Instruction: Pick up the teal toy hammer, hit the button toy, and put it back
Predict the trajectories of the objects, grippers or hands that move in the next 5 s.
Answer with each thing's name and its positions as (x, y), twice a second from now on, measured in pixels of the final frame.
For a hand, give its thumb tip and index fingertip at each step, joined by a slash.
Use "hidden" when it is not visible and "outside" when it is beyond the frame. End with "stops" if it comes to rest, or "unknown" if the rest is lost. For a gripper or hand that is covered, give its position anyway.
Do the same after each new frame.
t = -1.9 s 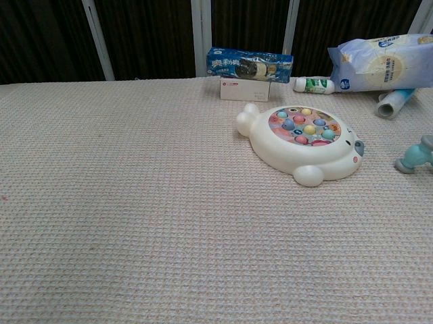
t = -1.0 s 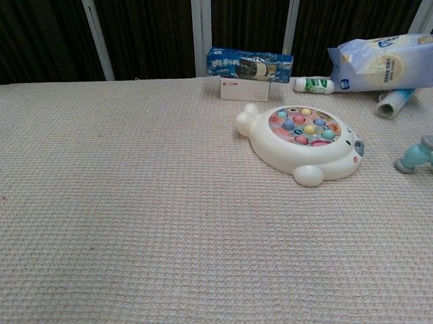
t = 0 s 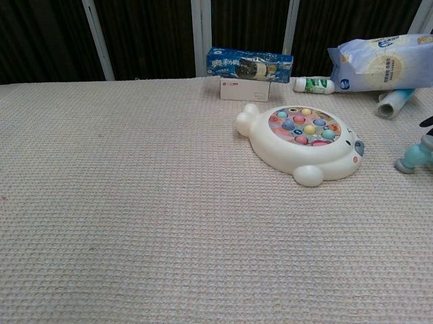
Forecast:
teal toy hammer: (426, 157) (426, 157) (426, 157) (426, 157) (426, 157) (426, 155) (424, 150) (408, 130) (367, 109) (338, 104) (330, 107)
five-fingered robot hand: (432, 155)/(420, 125) (432, 165)/(412, 143) (431, 166)/(416, 145) (425, 165)/(419, 145) (424, 166)/(421, 146) (426, 167)/(420, 159) (426, 162)/(417, 158) (407, 139)/(399, 139) (364, 115)/(357, 119) (335, 109)/(329, 113) (327, 112)/(322, 117)

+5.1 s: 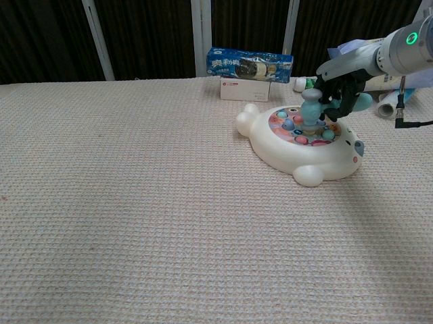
teal toy hammer: (329, 107) (332, 106) (342, 114) (347, 111) (382, 112) (399, 130) (404, 142) (408, 150) (412, 152) stops
five-fingered robot hand: (326, 112)/(321, 117) (329, 111)/(324, 117) (338, 119)/(333, 124) (343, 115)/(338, 121) (378, 119)/(371, 124) (399, 137)/(392, 140) (403, 149)/(395, 151) (406, 158)/(398, 159) (409, 162)/(401, 159) (414, 162)/(387, 136) (414, 159)/(383, 129)

